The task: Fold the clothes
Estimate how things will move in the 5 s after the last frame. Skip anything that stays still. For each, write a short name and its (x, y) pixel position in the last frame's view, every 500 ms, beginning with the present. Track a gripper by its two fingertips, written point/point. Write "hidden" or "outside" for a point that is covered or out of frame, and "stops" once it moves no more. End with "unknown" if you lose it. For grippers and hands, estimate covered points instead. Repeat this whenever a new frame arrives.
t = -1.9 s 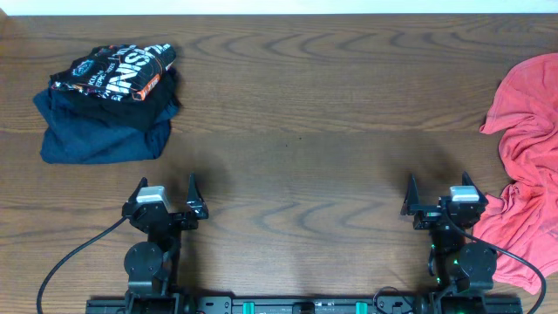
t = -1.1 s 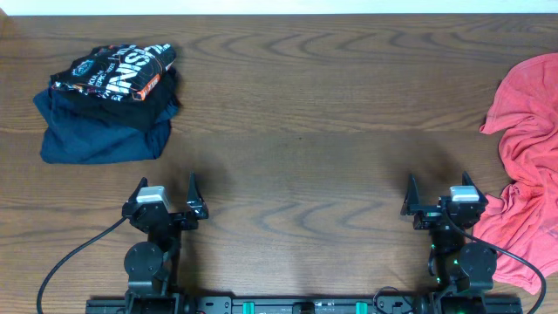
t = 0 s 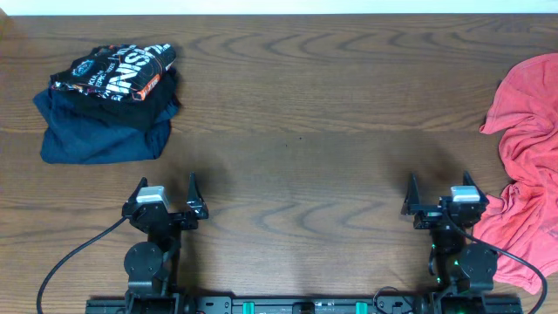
red t-shirt: (534, 173) (534, 173) (534, 173) (534, 173) (534, 173) (534, 173) (515, 161) (463, 146) (427, 137) stops
robot's left gripper: (148, 179)/(193, 173) (158, 178)/(201, 176) (161, 175)/(204, 171) (169, 168)/(212, 163) (171, 170)/(213, 164) (171, 170)/(213, 164) (171, 169)/(213, 164) (171, 169)/(213, 163) (172, 149)/(214, 143) (232, 134)/(267, 129) (273, 136)/(305, 132)
robot's right gripper: (413, 174)/(462, 173) (416, 172)/(465, 173) (417, 158)/(467, 159) (419, 163)/(466, 172) (475, 198)/(510, 223) (496, 216)/(496, 217) (440, 179)/(440, 179) (316, 97)/(325, 98) (365, 102)/(404, 112) (460, 120)/(501, 145) (463, 133)/(505, 159)

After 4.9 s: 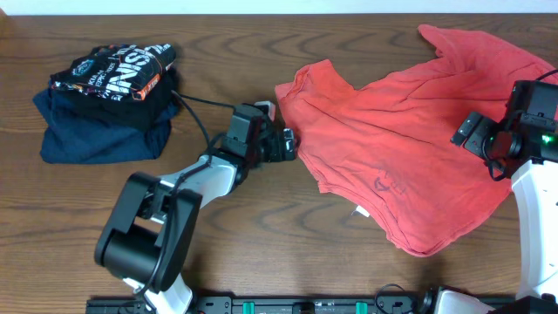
red t-shirt: (427, 137) (427, 137) (427, 137) (362, 123) (336, 119) (333, 119) (335, 116) (337, 113) stops
robot's left gripper: (268, 139)/(301, 137) (287, 129)/(314, 121) (302, 132)/(303, 132) (226, 96)/(228, 95) (234, 143)/(251, 119) (249, 209)/(280, 190) (245, 181)/(245, 180) (201, 163)/(234, 142) (221, 190)/(251, 175) (221, 174)/(245, 161) (218, 167)/(242, 156)
robot's right gripper: (463, 133)/(505, 158) (462, 135)/(505, 161) (462, 138)/(504, 163) (460, 143)/(503, 168) stops

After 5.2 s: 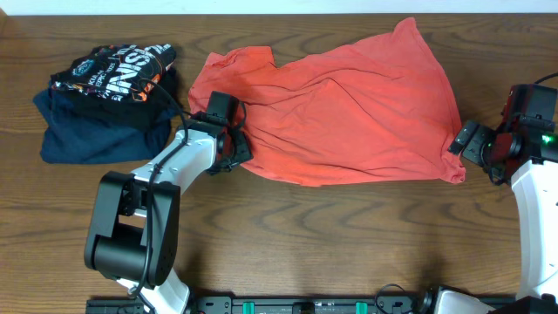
red t-shirt: (337, 113) (337, 113) (337, 113) (337, 113) (337, 113) (337, 113) (329, 118) (321, 122) (319, 123) (321, 125) (326, 133)
robot's left gripper: (223, 162)/(245, 153) (224, 154)/(245, 146) (226, 158)/(235, 154) (225, 160)/(234, 156) (227, 153)/(236, 148) (228, 162)/(229, 162) (197, 188)/(198, 187) (184, 187)/(185, 187) (181, 187)/(181, 187) stops
robot's right gripper: (460, 143)/(503, 167) (460, 143)/(503, 168) (460, 144)/(503, 168) (460, 144)/(503, 168) (459, 145)/(503, 170) (460, 145)/(503, 169) (442, 149)/(482, 166) (422, 162)/(458, 178) (430, 178)/(454, 188) (457, 178)/(457, 178) (475, 199)/(490, 210)

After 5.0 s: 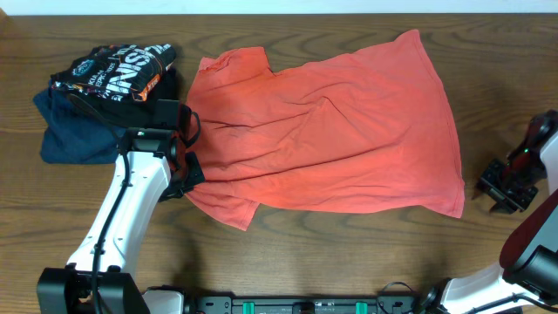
red t-shirt: (326, 133) (326, 133) (326, 133) (320, 124) (336, 104) (347, 115) (344, 88) (339, 54) (346, 91) (351, 121) (350, 122)
robot's left gripper: (180, 187)/(181, 187) (180, 187)/(181, 187) (180, 187)/(181, 187) (182, 155)/(183, 154) (124, 86)/(125, 86) (103, 41)/(105, 41) outside outside (208, 75)/(209, 74) (230, 186)/(231, 186) (215, 233)/(216, 232)
robot's right gripper: (475, 199)/(490, 210) (450, 209)/(464, 220) (455, 205)/(455, 205) (478, 159)/(478, 159) outside outside (539, 25)/(539, 25) outside outside (528, 190)/(528, 190) (523, 216)/(523, 216)

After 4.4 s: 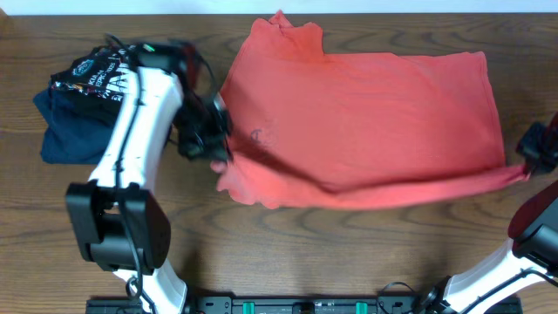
robot's left gripper: (231, 168)/(232, 167) (217, 226)/(218, 226) (215, 189)/(216, 189) (220, 153)/(221, 152) (223, 139)/(224, 138) (226, 139)/(227, 139) (214, 135)/(242, 126) (223, 144)/(251, 134) (257, 165)/(278, 167) (265, 174)/(283, 179) (268, 167)/(286, 174)
robot's right gripper: (530, 179)/(530, 179) (521, 213)/(521, 213) (524, 191)/(524, 191) (520, 169)/(520, 169) (515, 156)/(515, 156) (506, 149)/(506, 149) (498, 144)/(513, 155) (496, 148)/(512, 159) (495, 149)/(511, 161) (488, 158)/(504, 170) (488, 159)/(503, 170)

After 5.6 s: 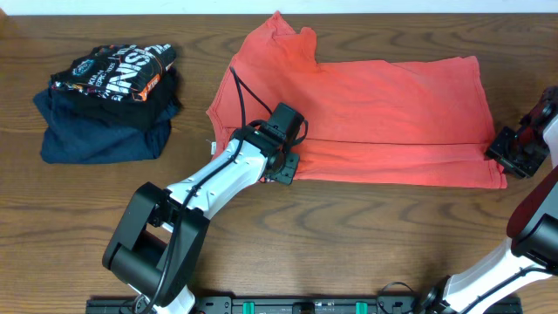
robot's left gripper: (270, 166)/(287, 172) (264, 181)/(279, 185) (273, 176)/(288, 180) (269, 155)/(284, 159) (268, 170)/(282, 173) (274, 176)/(288, 179) (269, 174)/(283, 177) (274, 171)/(283, 173) (272, 179)/(273, 179) (279, 154)/(280, 154) (277, 158)/(278, 158)

